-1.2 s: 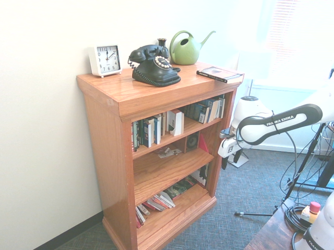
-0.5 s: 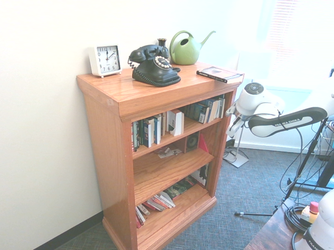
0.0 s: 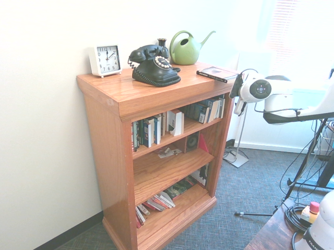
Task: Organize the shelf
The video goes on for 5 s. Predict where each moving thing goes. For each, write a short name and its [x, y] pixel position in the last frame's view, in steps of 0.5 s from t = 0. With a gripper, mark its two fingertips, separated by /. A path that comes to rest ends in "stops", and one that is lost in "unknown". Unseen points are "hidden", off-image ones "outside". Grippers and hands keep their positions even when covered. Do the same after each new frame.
thin book with black spine: [220, 74] [220, 74] [220, 74] [220, 74] [222, 74] [233, 74] [243, 74] [237, 89] [221, 114] [207, 124] [197, 122]
robot gripper: [234, 102]/[241, 86] [233, 88]/[237, 72] [228, 85]/[231, 69] [226, 82]/[229, 71] [229, 79]/[230, 75] [238, 79]/[240, 75] [247, 80]/[249, 76] [241, 94]/[244, 91] [226, 118]/[228, 115] [209, 127]/[212, 124] [199, 124]/[202, 122]

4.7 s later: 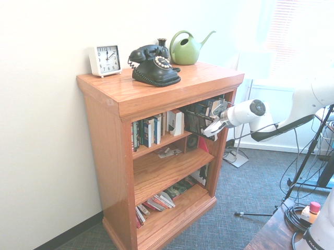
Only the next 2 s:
thin book with black spine: [201, 124] [195, 120] [188, 119] stops
robot gripper: [203, 127]/[206, 124] [196, 122]/[199, 120] [188, 121]/[192, 119] [185, 121]/[194, 117] [186, 124]/[198, 118]

